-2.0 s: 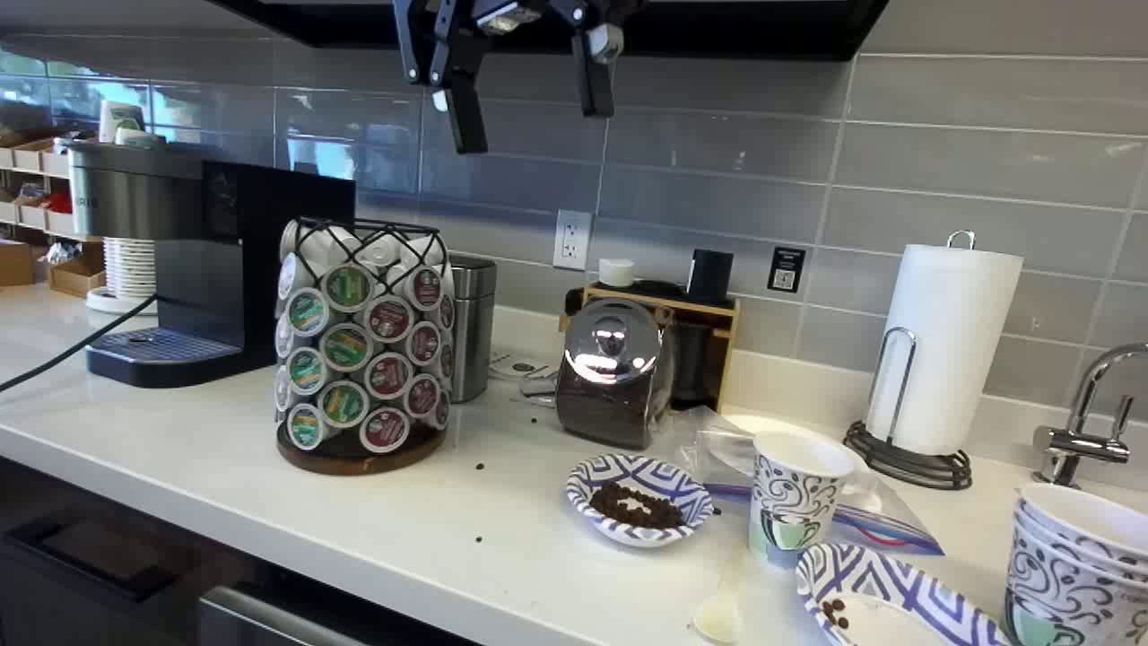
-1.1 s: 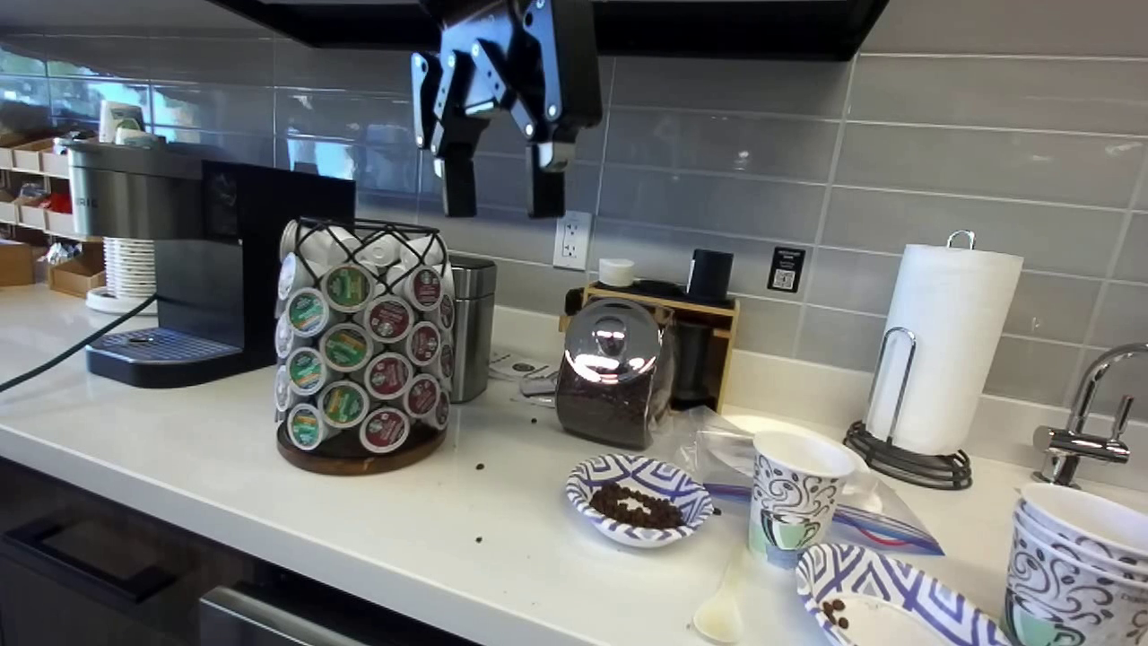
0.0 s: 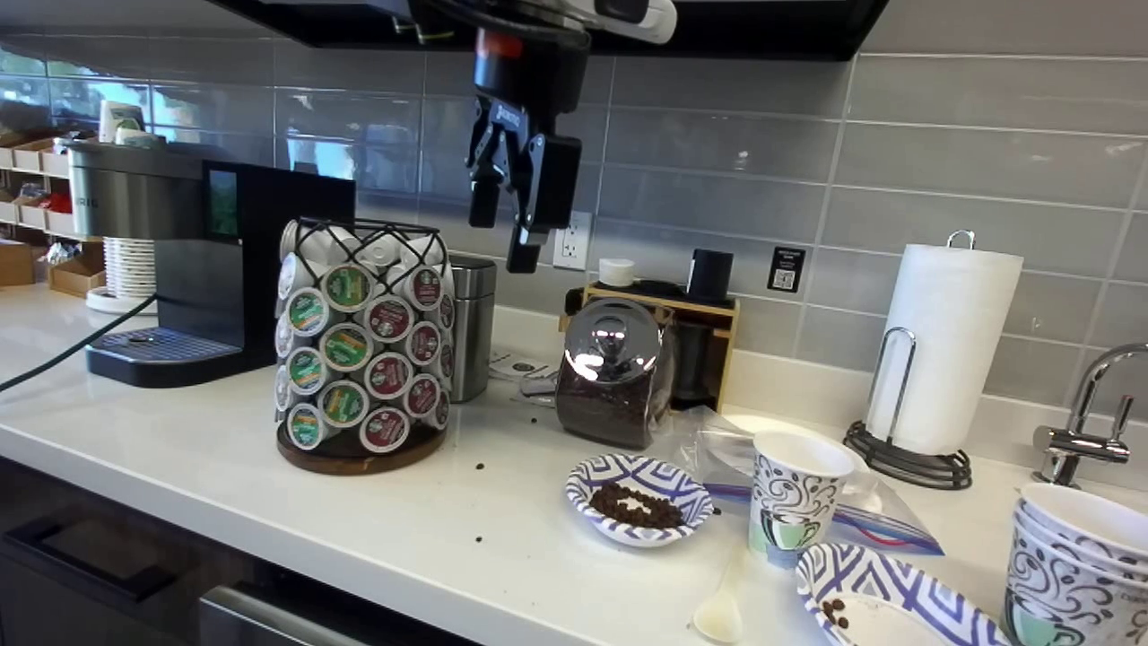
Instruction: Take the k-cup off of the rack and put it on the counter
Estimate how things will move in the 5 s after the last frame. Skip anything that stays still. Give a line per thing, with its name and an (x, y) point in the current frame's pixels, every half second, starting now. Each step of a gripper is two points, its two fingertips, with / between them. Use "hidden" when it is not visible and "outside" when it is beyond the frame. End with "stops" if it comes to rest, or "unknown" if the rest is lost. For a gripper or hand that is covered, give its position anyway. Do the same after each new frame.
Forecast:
gripper: (522, 272)/(483, 230) (513, 271)/(487, 223) (470, 288)/(466, 234) (453, 301)/(467, 248) (425, 302)/(449, 253) (419, 305)/(447, 258) (417, 306)/(449, 260) (405, 314)/(440, 269) (405, 312)/(441, 268) (404, 308)/(434, 274) (408, 301)/(430, 277)

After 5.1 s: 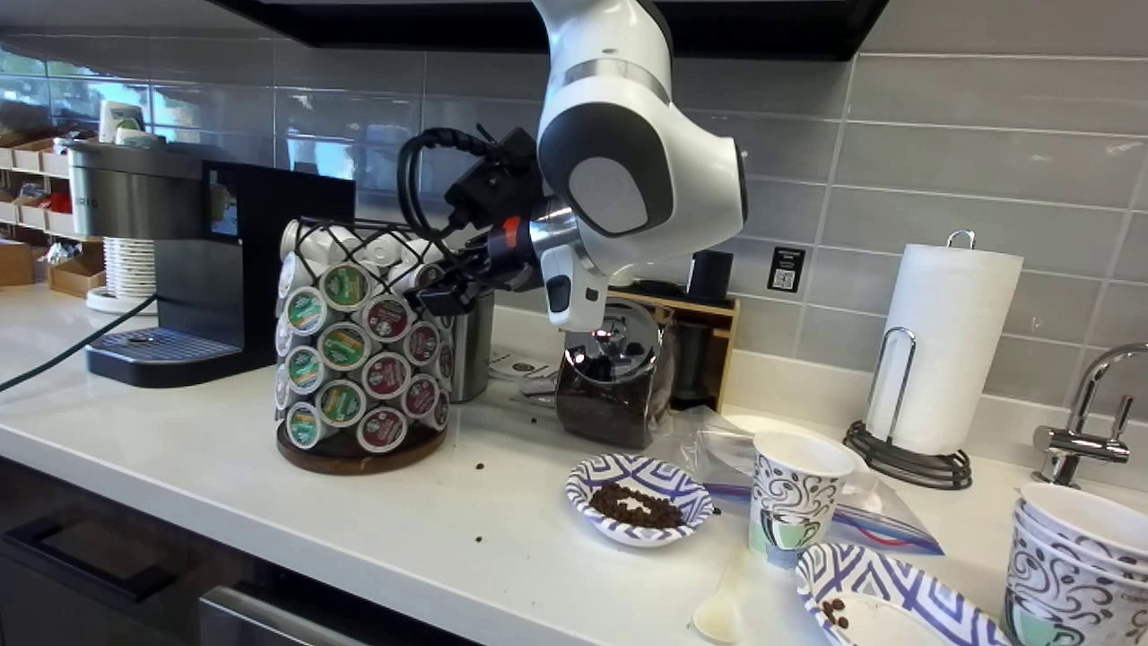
white k-cup with maroon lid: (422, 282) (427, 283) (430, 289) (434, 305) (461, 326) (491, 339) (496, 342) (502, 347) (505, 362) (490, 389) (487, 429)
gripper: (408, 301)/(430, 277) (410, 302)/(432, 278) (426, 307)/(447, 283) (436, 317)/(453, 292) (465, 348)/(469, 322) (508, 349)/(501, 324) (510, 350)/(503, 324) (513, 356)/(502, 331) (527, 366)/(509, 343) (510, 397)/(487, 374) (505, 432)/(472, 411)

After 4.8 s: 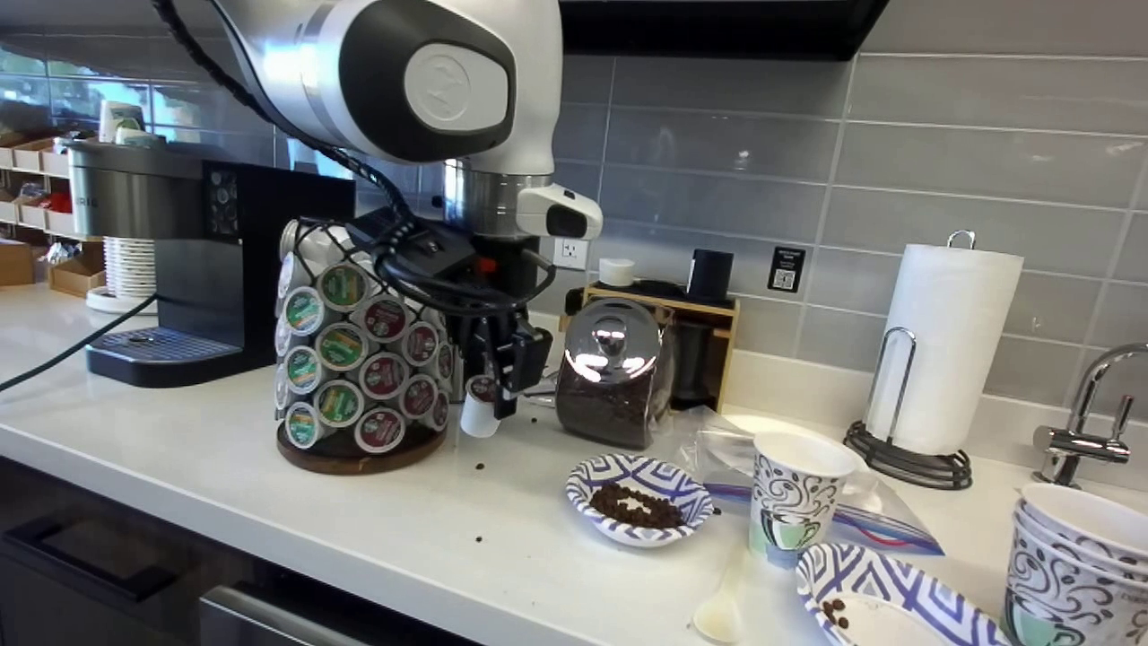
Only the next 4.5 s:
white k-cup with maroon lid: (481, 407) (495, 453) (501, 465) (506, 488) (508, 515) (510, 529) stops
gripper: (504, 413)/(475, 391) (528, 456)/(489, 441) (530, 466)/(490, 453) (531, 485)/(491, 471) (537, 513)/(496, 498) (542, 526)/(489, 506) (550, 516)/(481, 485) (535, 519)/(465, 478) (526, 495)/(451, 454) (535, 458)/(460, 423)

